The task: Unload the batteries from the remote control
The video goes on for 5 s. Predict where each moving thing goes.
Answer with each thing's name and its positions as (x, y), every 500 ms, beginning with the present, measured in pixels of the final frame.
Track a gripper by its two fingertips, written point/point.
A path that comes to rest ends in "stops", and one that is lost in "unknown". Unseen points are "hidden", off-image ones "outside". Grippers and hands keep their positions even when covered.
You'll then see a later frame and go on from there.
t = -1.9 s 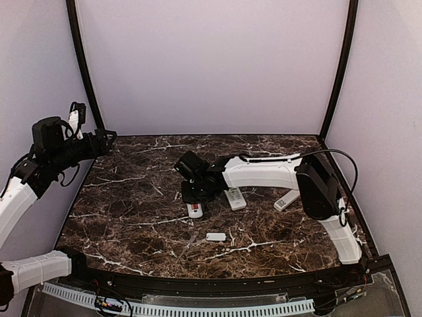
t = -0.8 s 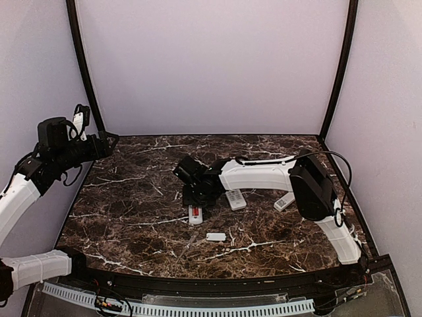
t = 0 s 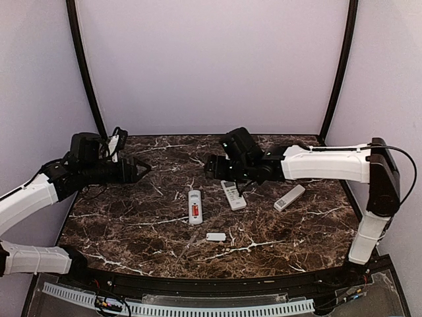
thin clear-handled screwdriver: (187, 246) (187, 246) (187, 246) (187, 246) (187, 246) (187, 246) (186, 234) (186, 206) (190, 210) (192, 213) (192, 215)
robot's left gripper: (136, 170)/(150, 168) (159, 226)/(172, 230) (176, 242)/(185, 246) (184, 247)/(190, 250) (186, 248)/(191, 250) (187, 246)/(189, 248) (183, 236)/(186, 237) (186, 206)/(188, 207) (192, 209)/(193, 210) (192, 212)/(193, 214) (193, 214)/(194, 216)
robot's right gripper: (206, 169)/(228, 172) (222, 172)/(242, 177) (222, 174)/(242, 179) (222, 174)/(242, 180) (222, 174)/(242, 180) (223, 175)/(243, 180) (235, 173)/(253, 180) (226, 170)/(234, 175) (202, 190)/(208, 192) (199, 201)/(202, 202) (199, 208)/(201, 209)

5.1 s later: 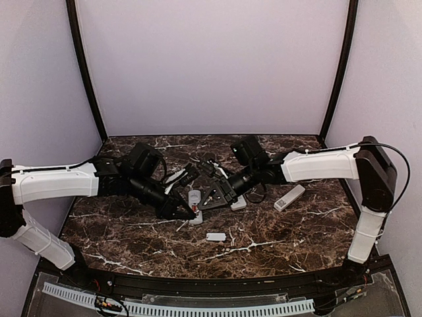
thin clear-handled screwdriver: (192, 216) (192, 214) (206, 189) (206, 195) (204, 199) (203, 201) (202, 200) (204, 200) (209, 200) (217, 193) (225, 185)
robot's left gripper: (193, 215)/(194, 217) (191, 210)/(195, 217) (163, 178)/(175, 179) (173, 193)/(185, 190) (181, 203)/(190, 200) (188, 209)/(193, 207) (189, 210)/(191, 209) (190, 210)/(190, 210) (189, 210)/(190, 210) (190, 210)/(190, 210) (185, 209)/(192, 207)
robot's right gripper: (199, 208)/(200, 209) (200, 206)/(201, 207) (213, 184)/(215, 184) (209, 192)/(211, 191) (205, 198)/(207, 197) (205, 199)/(207, 198) (203, 198)/(206, 197) (204, 198)/(206, 198) (209, 197)/(211, 198) (206, 197)/(208, 198) (221, 183)/(223, 184)

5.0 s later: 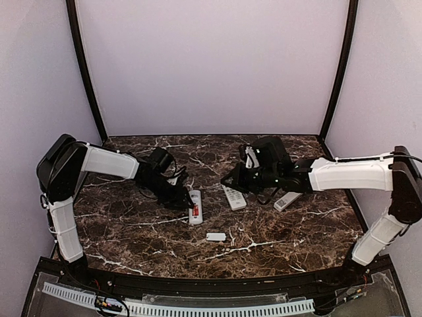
white remote control with open battery compartment: (195, 207) (195, 207) (199, 209) (204, 213) stops
thin clear-handled screwdriver: (226, 184) (234, 183) (237, 186) (239, 189) (238, 194) (223, 199) (216, 206) stops
robot's left gripper: (185, 208)/(193, 206) (189, 197)/(199, 195) (196, 199)/(205, 198) (210, 207)/(217, 208) (196, 185)/(205, 184) (178, 204)/(186, 201) (180, 207)/(187, 205) (180, 211)/(187, 210) (182, 212)/(188, 210) stops
robot's right gripper: (222, 181)/(224, 182) (235, 185)/(237, 185) (239, 182)/(241, 183) (242, 183)/(244, 183) (241, 186)/(243, 186) (221, 195)/(224, 195) (217, 201)/(220, 201) stops

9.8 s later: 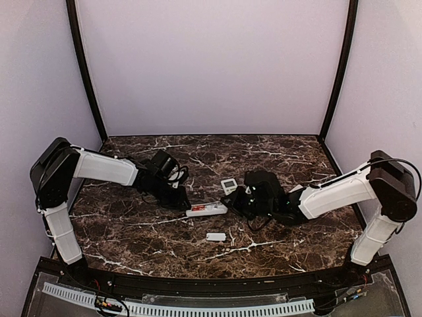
thin clear-handled screwdriver: (218, 203) (210, 188) (224, 202) (222, 206) (215, 207) (210, 208) (209, 206) (211, 204) (213, 201) (215, 196) (218, 191)
robot's right gripper: (221, 200)/(223, 201) (215, 187)/(216, 188) (228, 198)/(230, 199) (226, 204)/(227, 205) (219, 205)/(221, 206) (211, 206)/(213, 208) (211, 203)/(212, 204) (214, 201)/(215, 202) (215, 198)/(217, 199) (218, 195)/(220, 197) (220, 192)/(222, 193)

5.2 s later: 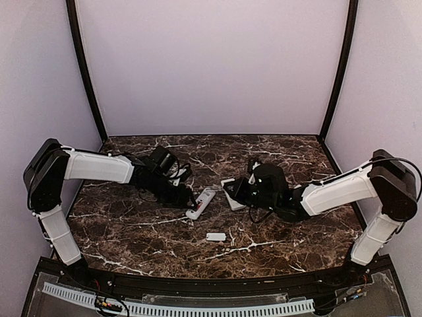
white remote control with open battery compartment: (200, 203) (200, 203) (200, 203) (196, 205) (192, 205) stops
thin clear-handled screwdriver: (220, 189) (227, 197) (218, 197) (206, 197) (215, 194) (222, 192) (216, 199) (212, 202) (213, 202) (213, 198) (212, 201)
red battery: (197, 205) (197, 205) (198, 204) hidden hidden (149, 190) hidden hidden hidden hidden hidden
robot's left gripper: (184, 207)/(196, 207) (185, 209)/(198, 209) (187, 213)/(199, 213) (196, 217)/(206, 216) (197, 211)/(209, 210) (172, 193)/(185, 192) (169, 201)/(183, 201) (169, 201)/(181, 202) stops
robot's right gripper: (225, 185)/(227, 187) (232, 193)/(234, 194) (222, 194)/(224, 194) (208, 196)/(210, 196) (219, 187)/(221, 188) (225, 190)/(227, 191) (219, 196)/(221, 197) (216, 197)/(218, 198) (216, 197)/(219, 197) (217, 192)/(219, 193) (215, 195)/(218, 196)

